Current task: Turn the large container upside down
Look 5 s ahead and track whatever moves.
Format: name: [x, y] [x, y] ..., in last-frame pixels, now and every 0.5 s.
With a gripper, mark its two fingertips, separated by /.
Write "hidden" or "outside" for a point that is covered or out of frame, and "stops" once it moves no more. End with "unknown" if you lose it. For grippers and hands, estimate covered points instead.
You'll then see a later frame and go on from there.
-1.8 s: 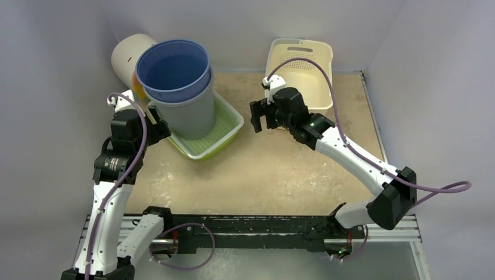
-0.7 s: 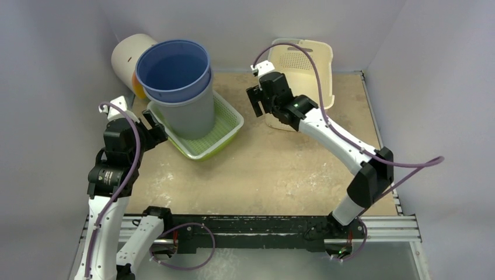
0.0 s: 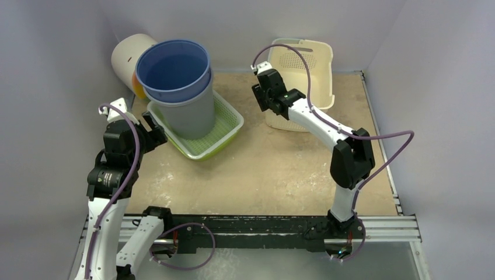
cream perforated basket: [300, 83] [312, 84] [285, 91] [283, 94] [296, 95] [298, 95] [298, 96] [297, 97] [296, 99] stops
robot's left gripper: [140, 136]/[162, 127] [140, 137]/[161, 128] [138, 139]/[160, 129] [137, 139]/[159, 129] [139, 139]/[161, 130] [139, 142]/[161, 132] [138, 144]/[160, 134] [134, 145]/[157, 135] stops
robot's right gripper: [266, 102]/[279, 95] [271, 99]/[272, 99] [260, 87]/[261, 86] [257, 96]/[259, 96] [267, 107]/[276, 104] [254, 106]/[265, 104] [259, 104]/[268, 104] [259, 94]/[268, 95] [257, 93]/[266, 93] [255, 92]/[272, 92] [258, 91]/[267, 92]

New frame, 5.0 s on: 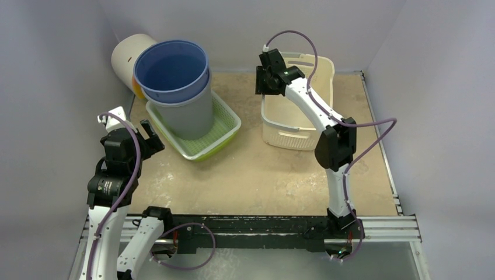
cream perforated basket: [297, 101] [302, 100] [281, 91] [275, 90] [280, 94] [282, 97] [289, 97] [304, 96] [312, 94] [334, 91] [341, 90]
robot's left gripper: [132, 145]/[157, 135] [131, 146]/[155, 136] [130, 146]/[154, 136] [129, 146]/[153, 135] [129, 145]/[153, 136] [128, 146]/[153, 136] [129, 144]/[154, 134] [131, 142]/[156, 132] [134, 138]/[158, 128] [136, 137]/[160, 128] [139, 134]/[163, 125]
robot's right gripper: [258, 92]/[267, 92] [268, 94]/[271, 94] [265, 86]/[267, 86] [269, 76]/[269, 77] [291, 78]/[291, 80] [299, 81]/[303, 85] [307, 83]/[310, 85] [332, 89]/[334, 91] [339, 88]/[341, 91] [348, 131]/[348, 131] [346, 137]/[348, 139]

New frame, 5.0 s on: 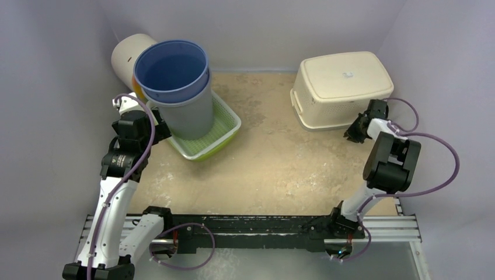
cream perforated basket: [341, 90] [336, 82] [336, 77] stops
blue bucket: [176, 80] [176, 80] [176, 80] [176, 80] [176, 80] [176, 80] [176, 80] [176, 81] [181, 81] [191, 80] [193, 55]
grey bucket: [179, 98] [179, 98] [179, 98] [179, 98] [179, 98] [179, 98] [179, 98] [180, 98] [185, 98] [194, 97] [197, 67]
robot's left gripper: [139, 133]/[163, 125] [139, 132]/[163, 123] [137, 135]/[161, 126] [140, 135]/[165, 126] [138, 134]/[162, 123] [131, 132]/[151, 118] [132, 102]/[150, 86] [138, 95]/[153, 80] [148, 88]/[153, 82] [157, 79]/[158, 78] [148, 45]/[149, 43]
robot's right gripper: [344, 136]/[346, 138] [324, 117]/[328, 119] [329, 107]/[334, 109] [307, 114]/[315, 116] [262, 62]/[275, 58] [229, 73]/[240, 64] [231, 79]/[242, 70] [232, 84]/[243, 76] [236, 86]/[246, 77] [242, 86]/[252, 78] [250, 84]/[261, 78]

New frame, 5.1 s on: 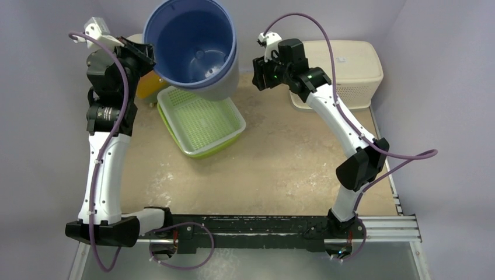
blue bucket: [193, 46] [196, 77] [199, 88] [205, 88] [207, 88] [209, 88] [214, 84] [219, 84] stops
grey bucket: [197, 56] [198, 92] [201, 106] [205, 106] [207, 107] [208, 106] [212, 104] [214, 105] stops
robot's left gripper: [149, 45]/[151, 44] [158, 73]/[159, 72] [163, 78]/[165, 77] [171, 75]/[172, 75] [175, 72]/[186, 66] [177, 71]/[189, 65] [152, 73]/[169, 65] [153, 90]/[170, 81] [168, 84]/[181, 73] [176, 85]/[188, 74] [180, 84]/[188, 77]
robot's right gripper: [254, 81]/[264, 76] [252, 68]/[263, 62] [231, 69]/[240, 63] [210, 89]/[219, 78] [197, 104]/[204, 89] [197, 108]/[203, 97] [198, 95]/[198, 94] [202, 88]/[203, 88] stops

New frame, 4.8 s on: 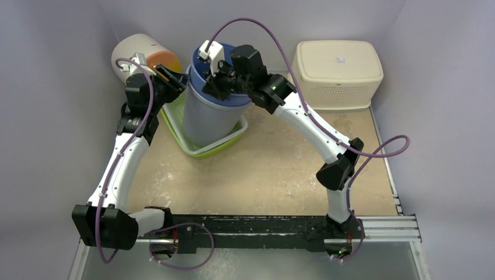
blue bucket: [220, 84] [226, 87] [229, 90] [259, 39] [263, 23] [242, 50] [224, 72] [221, 78] [224, 80] stops
grey bucket: [216, 105] [221, 110] [224, 114] [240, 53] [239, 32] [223, 64] [211, 94] [211, 102] [215, 104] [218, 106] [220, 108]
white mesh tray: [203, 117] [210, 120] [214, 125] stops
green tray: [202, 121] [209, 124] [213, 127] stops
robot's left gripper: [180, 84]/[188, 77] [186, 86]/[194, 80] [188, 88]/[196, 83] [179, 111]/[187, 105] [175, 121]/[188, 112] [176, 78]/[187, 67] [184, 68]/[190, 56] [187, 66]/[191, 57] [194, 72]/[196, 67] [199, 72]/[199, 71] [193, 84]/[194, 83]
robot's right gripper: [202, 89]/[203, 88] [212, 88]/[212, 87] [214, 86]/[214, 86] [226, 44]/[226, 44] outside [235, 35]/[235, 35] [212, 60]/[212, 60] [207, 68]/[208, 68] [210, 71]/[210, 70] [210, 73]/[210, 72] [206, 78]/[207, 77]

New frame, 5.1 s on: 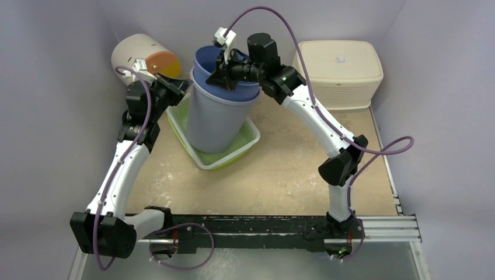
blue bucket: [224, 84] [227, 82] [225, 82] [225, 82] [223, 83] [227, 74] [245, 34] [237, 40] [226, 74] [224, 85] [224, 84]
grey bucket: [220, 108] [220, 106] [220, 105] [220, 105] [219, 106] [219, 96] [221, 49] [217, 57] [214, 99] [215, 113] [216, 111]
robot's left gripper: [193, 85]/[193, 84] [195, 88]/[200, 77] [197, 80]/[198, 78] [197, 81]/[198, 80] [195, 86]/[196, 85] [193, 103]/[193, 102] [198, 139]/[200, 136] [183, 97]/[191, 87] [182, 77]/[189, 66] [185, 79]/[190, 70] [191, 78]/[193, 74]
robot's right gripper: [206, 79]/[206, 79] [208, 78]/[208, 78] [206, 81]/[206, 81] [205, 78]/[205, 78] [203, 78]/[203, 78] [211, 64]/[212, 64] outside [237, 21]/[237, 20] [212, 76]/[212, 75] [209, 78]/[209, 77] [207, 78]/[207, 78]

